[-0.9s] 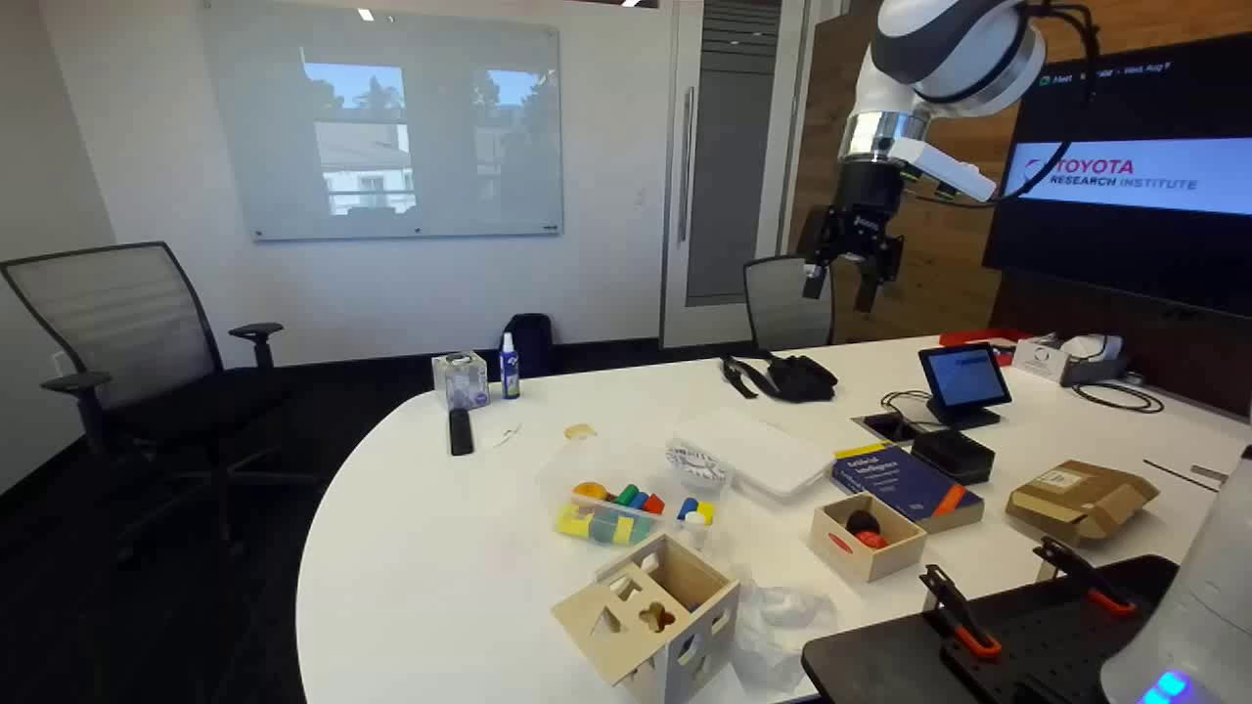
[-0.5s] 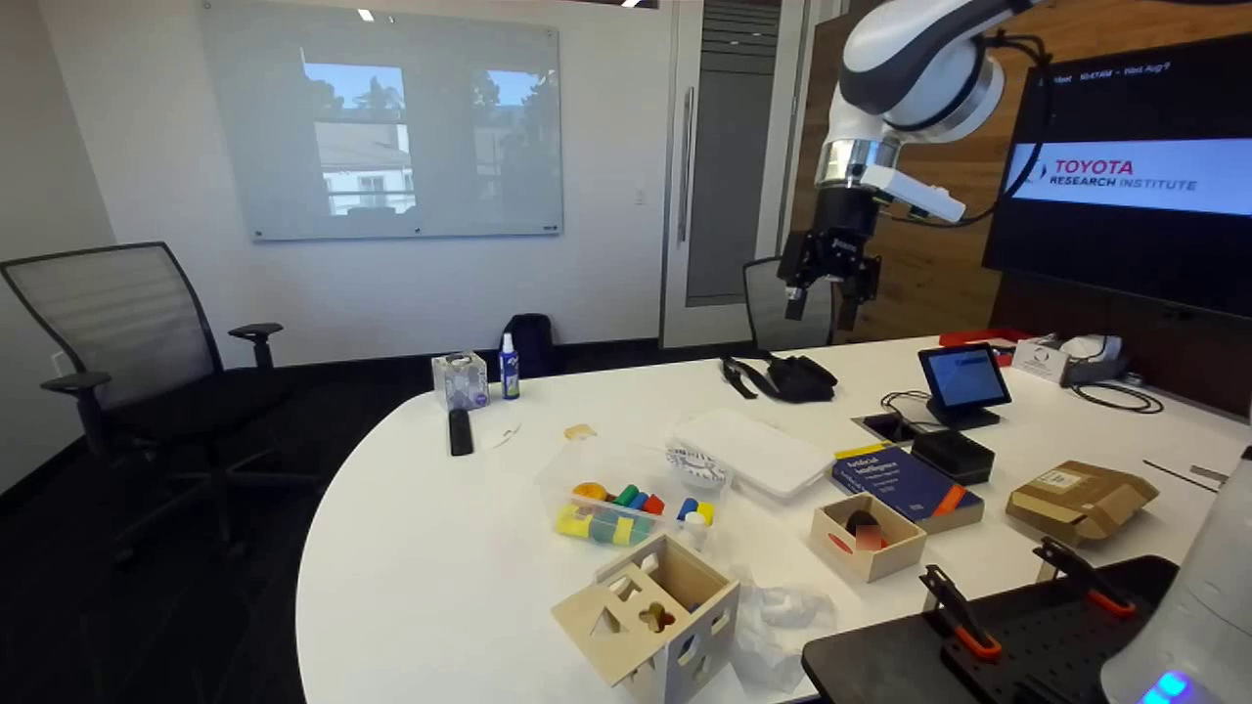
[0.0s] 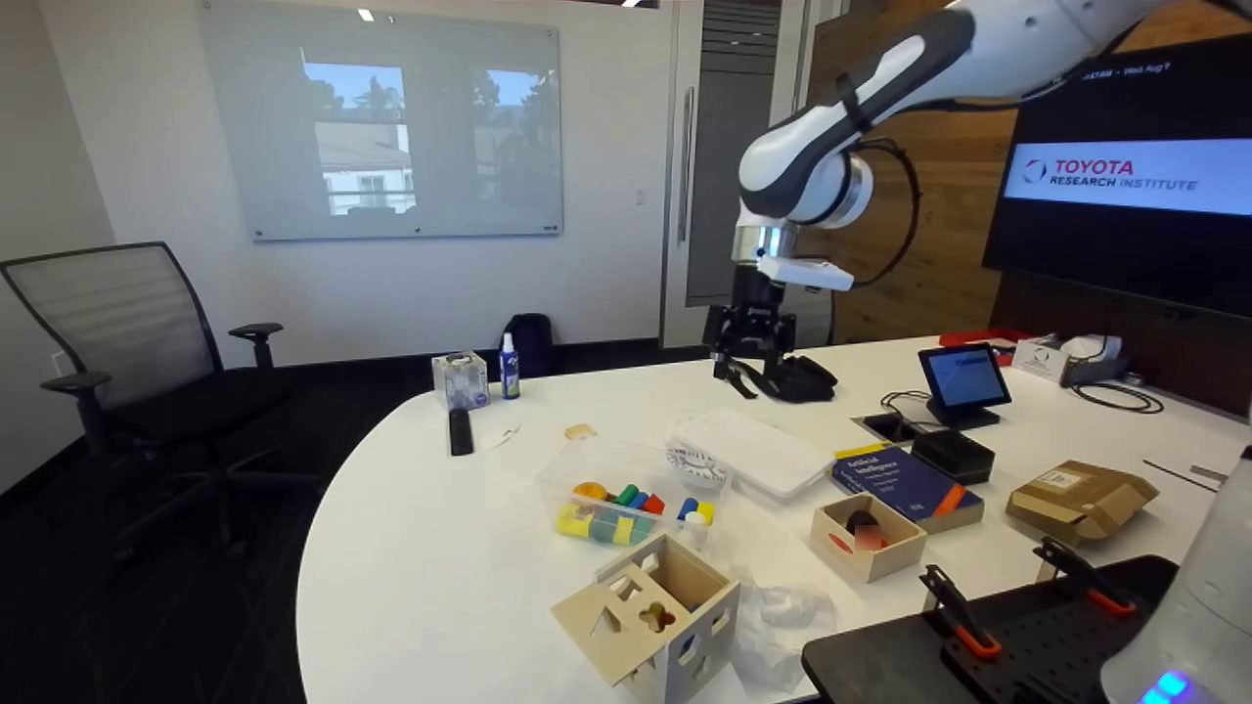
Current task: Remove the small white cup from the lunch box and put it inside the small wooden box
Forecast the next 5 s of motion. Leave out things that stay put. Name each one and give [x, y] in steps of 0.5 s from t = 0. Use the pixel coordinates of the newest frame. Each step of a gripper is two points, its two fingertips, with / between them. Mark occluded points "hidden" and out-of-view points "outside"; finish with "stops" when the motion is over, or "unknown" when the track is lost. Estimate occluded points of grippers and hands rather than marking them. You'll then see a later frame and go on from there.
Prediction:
small white cup: [694, 526] [694, 526] [694, 526] [694, 526] [694, 526] [694, 526] [693, 525] [692, 525] [693, 519] [714, 481] [735, 444]
gripper: [764, 379]/[720, 377] [721, 431]/[678, 434] [718, 465]/[676, 469] [716, 486]/[673, 492] [712, 502]/[670, 508] [710, 512]/[668, 519] [711, 515]/[669, 524] [704, 526]/[681, 532] [697, 522]/[679, 526] [684, 474]/[665, 478] [715, 416]/[694, 418]

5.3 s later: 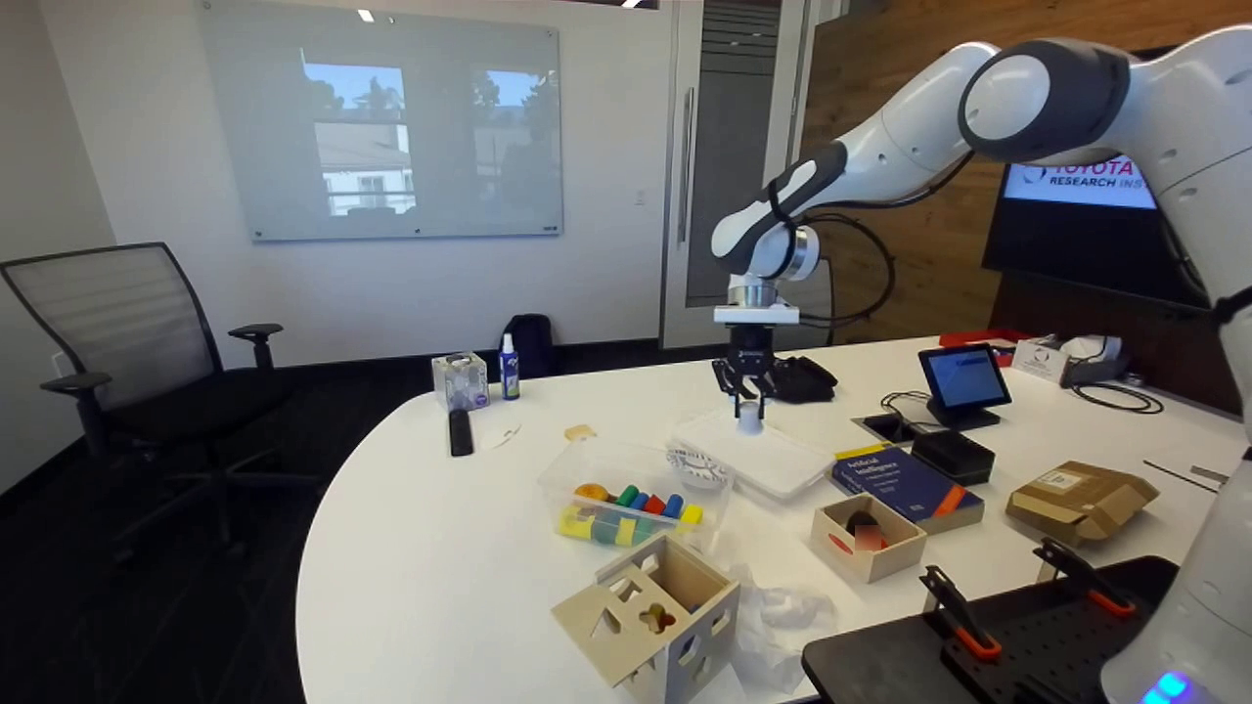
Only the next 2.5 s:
small white cup: [749, 418] [841, 469] [869, 493] [876, 502] [855, 508] [843, 522]
gripper: [759, 418]/[738, 417] [849, 468]/[826, 464] [908, 516]/[883, 510] [883, 505]/[860, 498] [877, 498]/[854, 490] [876, 497]/[828, 479]

